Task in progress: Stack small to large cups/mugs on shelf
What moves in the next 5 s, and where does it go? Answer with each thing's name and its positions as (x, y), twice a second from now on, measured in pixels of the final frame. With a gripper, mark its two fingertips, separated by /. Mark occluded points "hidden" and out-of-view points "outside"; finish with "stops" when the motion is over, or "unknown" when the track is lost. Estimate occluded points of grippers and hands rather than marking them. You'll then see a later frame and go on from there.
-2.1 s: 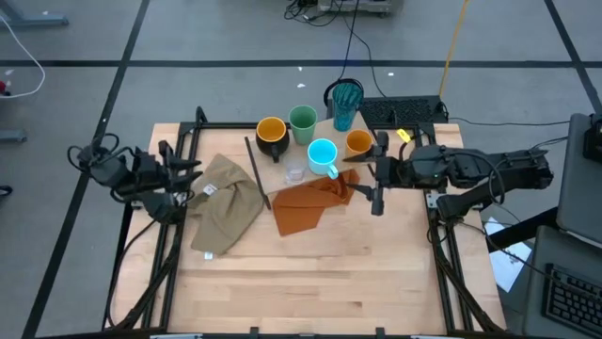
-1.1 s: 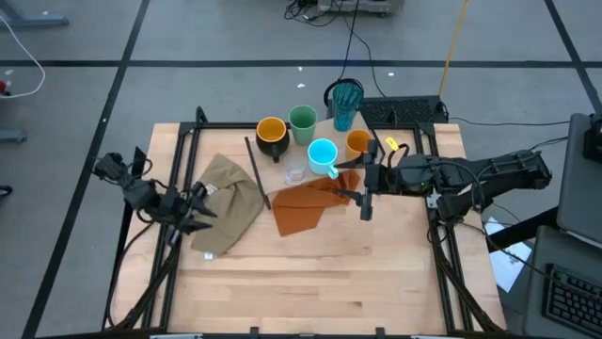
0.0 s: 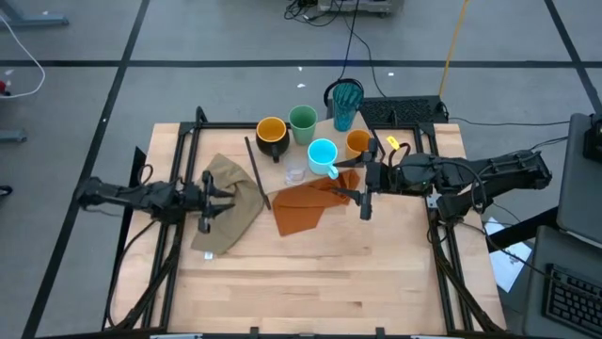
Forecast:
robot's left gripper: (236, 197)/(236, 205) (238, 192)/(237, 200) (239, 193)/(239, 201) (239, 190)/(239, 197) stops
robot's right gripper: (331, 186)/(334, 165) (334, 184)/(337, 164) (382, 191)/(383, 173) (392, 219)/(386, 202) (415, 262)/(399, 246) (425, 274)/(407, 263) (404, 268)/(390, 254) (379, 237)/(374, 220) (371, 210)/(369, 194) (371, 205)/(370, 190) (380, 211)/(377, 195)

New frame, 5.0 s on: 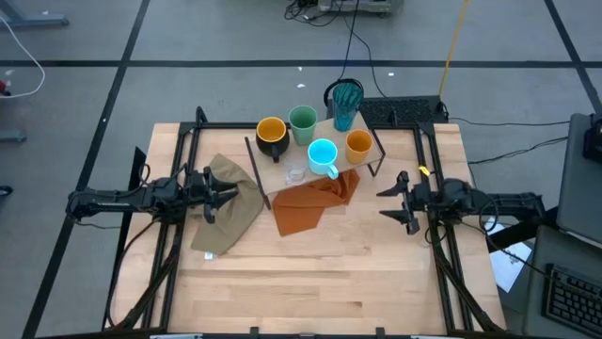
robot's left gripper: (238, 186)/(239, 193) (238, 187)/(239, 194) (239, 195)/(238, 203) stops
robot's right gripper: (380, 211)/(377, 195) (378, 213)/(376, 198) (378, 213)/(376, 198) (377, 207)/(376, 191) (377, 206)/(377, 190) (377, 196)/(377, 194) (377, 192)/(377, 192) (377, 197)/(377, 197) stops

